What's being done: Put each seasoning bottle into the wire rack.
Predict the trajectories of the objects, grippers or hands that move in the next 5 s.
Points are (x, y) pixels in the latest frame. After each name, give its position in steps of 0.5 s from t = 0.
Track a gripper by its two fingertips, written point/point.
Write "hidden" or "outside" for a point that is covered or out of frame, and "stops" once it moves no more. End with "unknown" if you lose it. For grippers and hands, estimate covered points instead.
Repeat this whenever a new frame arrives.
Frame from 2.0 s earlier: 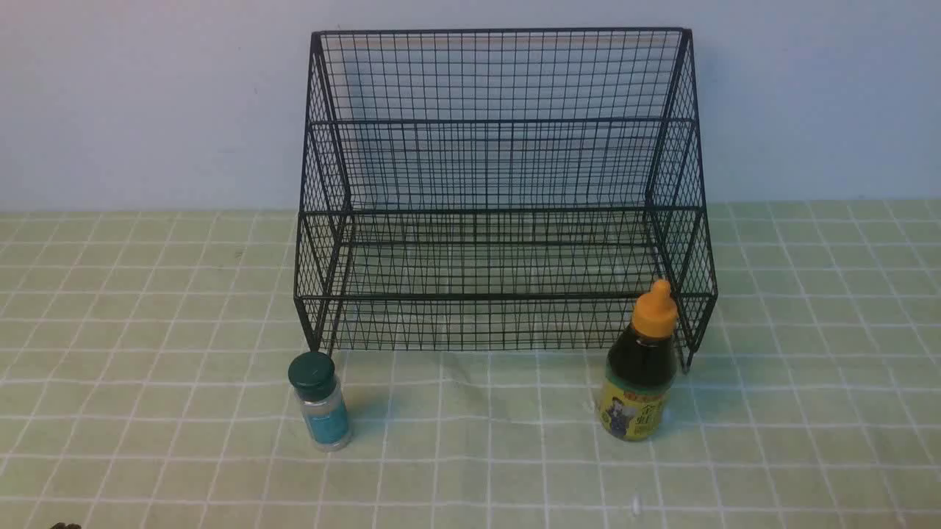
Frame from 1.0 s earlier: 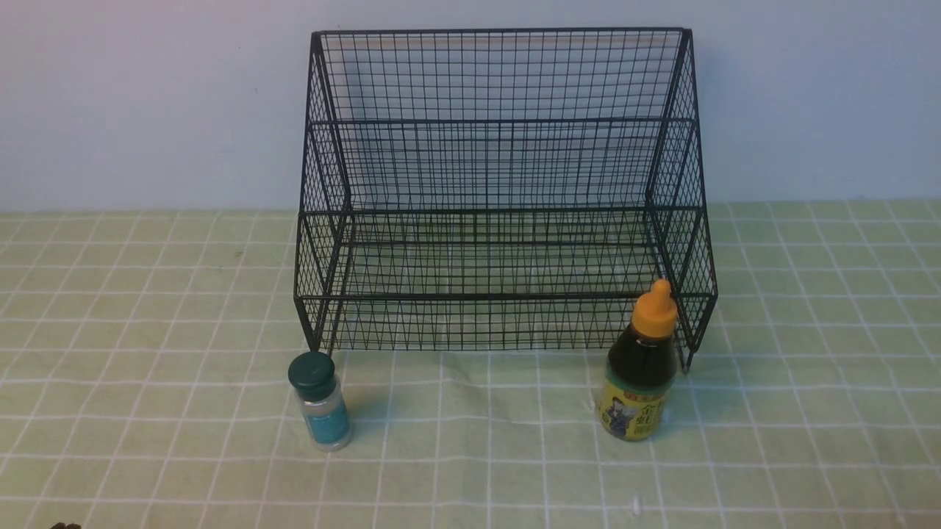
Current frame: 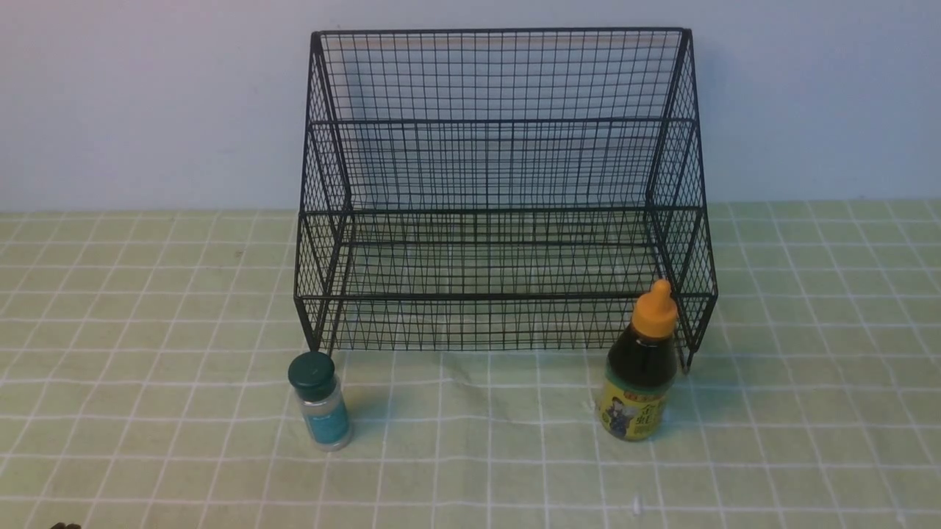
dark sauce bottle with orange cap: (640, 366) (640, 366) (640, 366) (640, 366) (663, 357) (644, 223) (634, 250) (632, 260) stops
robot's right gripper: outside outside (726, 309)/(736, 306) (631, 331)/(690, 307) (655, 312)/(690, 297) (643, 157)/(680, 140) (613, 197)/(646, 179) (601, 232)/(647, 210) (739, 83)/(788, 66) outside outside

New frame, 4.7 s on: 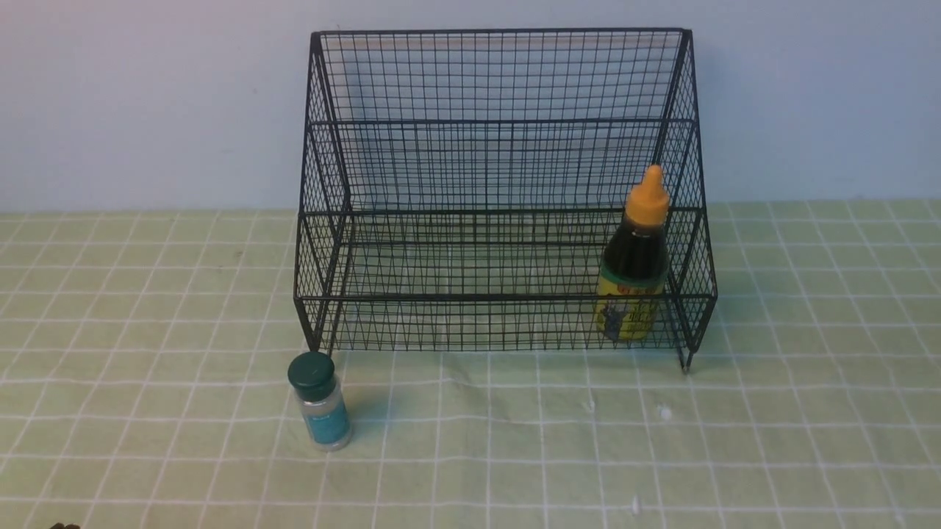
robot's left gripper: outside outside outside outside outside outside outside outside (87, 422)/(87, 422) (225, 356)/(225, 356) (278, 304)/(320, 320)

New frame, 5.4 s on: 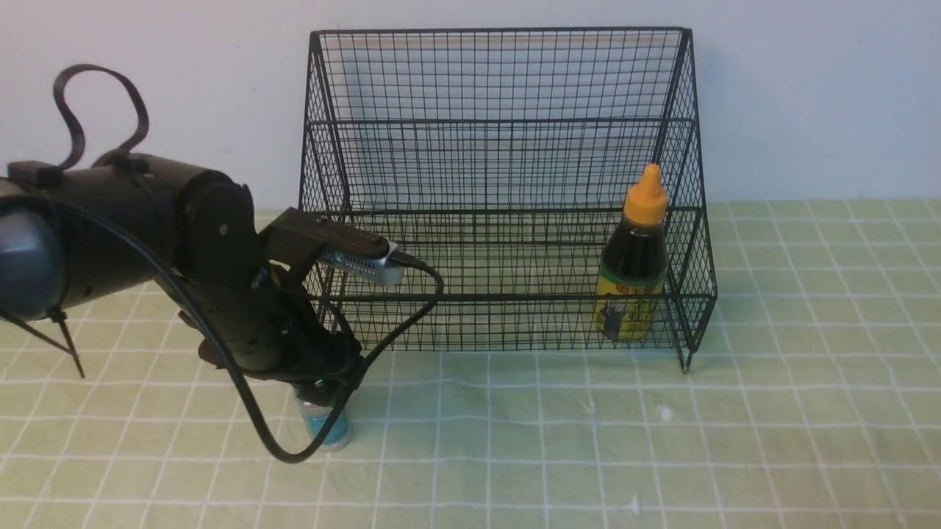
small shaker with green cap: (319, 400) (301, 400) (326, 313) (366, 251) (368, 277) stops
robot's left gripper: (286, 349)/(350, 370) (290, 374)/(329, 386) (264, 186)/(311, 196) (343, 202)/(382, 210) (349, 234)/(385, 247) (281, 130)/(316, 144) outside outside outside outside outside

